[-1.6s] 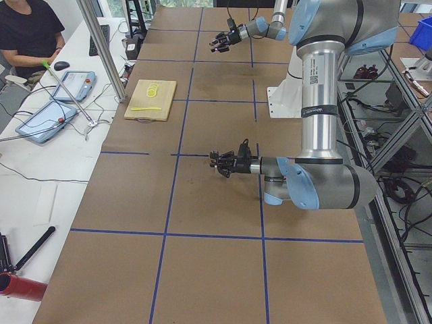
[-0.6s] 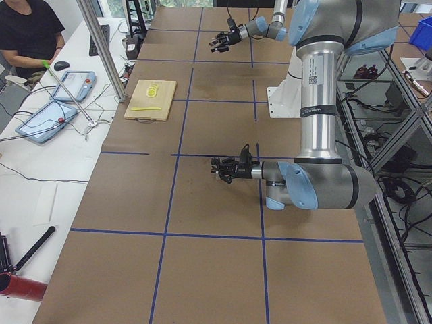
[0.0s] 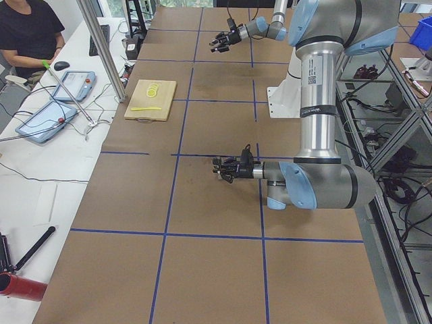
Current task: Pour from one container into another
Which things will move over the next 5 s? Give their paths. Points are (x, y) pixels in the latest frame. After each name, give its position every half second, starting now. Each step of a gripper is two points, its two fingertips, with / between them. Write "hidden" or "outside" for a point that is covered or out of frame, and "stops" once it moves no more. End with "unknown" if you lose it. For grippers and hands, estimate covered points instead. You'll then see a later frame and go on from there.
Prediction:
robot's left gripper: (213, 170)/(214, 167) (214, 170)/(215, 167) (214, 170)/(215, 167) (214, 171)/(216, 166) (215, 175)/(219, 163) (219, 180)/(226, 165) (230, 182)/(239, 168) (239, 195)/(249, 180) (216, 202)/(226, 187) (167, 189)/(179, 174) (149, 181)/(160, 163)

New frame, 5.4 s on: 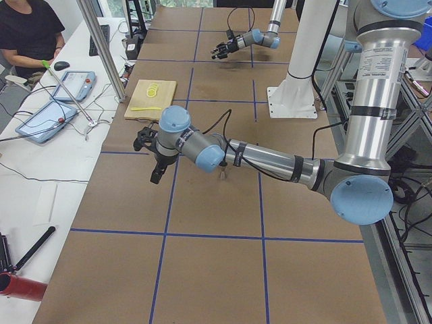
robot's right gripper: (212, 58)/(211, 54) (214, 56)/(213, 52) (217, 58)/(216, 54) (218, 59)/(218, 56) (219, 60)/(219, 56) (220, 61)/(219, 56) (221, 61)/(220, 55) (221, 61)/(220, 55) (223, 61)/(221, 54) (227, 57)/(224, 50) (235, 51)/(231, 45)

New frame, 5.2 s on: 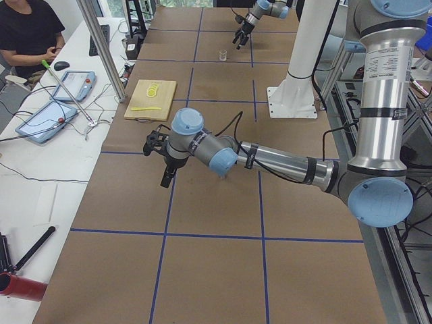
robot's left gripper: (165, 185)/(174, 166) (168, 191)/(176, 172) (174, 198)/(182, 178) (184, 205)/(190, 185) (188, 204)/(194, 184) (197, 204)/(202, 183) (198, 204)/(205, 184) (196, 225)/(204, 203) (190, 225)/(196, 202) stops
robot's right gripper: (237, 50)/(233, 44) (231, 39)/(227, 34) (225, 27)/(222, 21) (222, 14)/(219, 7) (224, 10)/(221, 3) (225, 11)/(222, 6) (224, 11)/(222, 6) stops

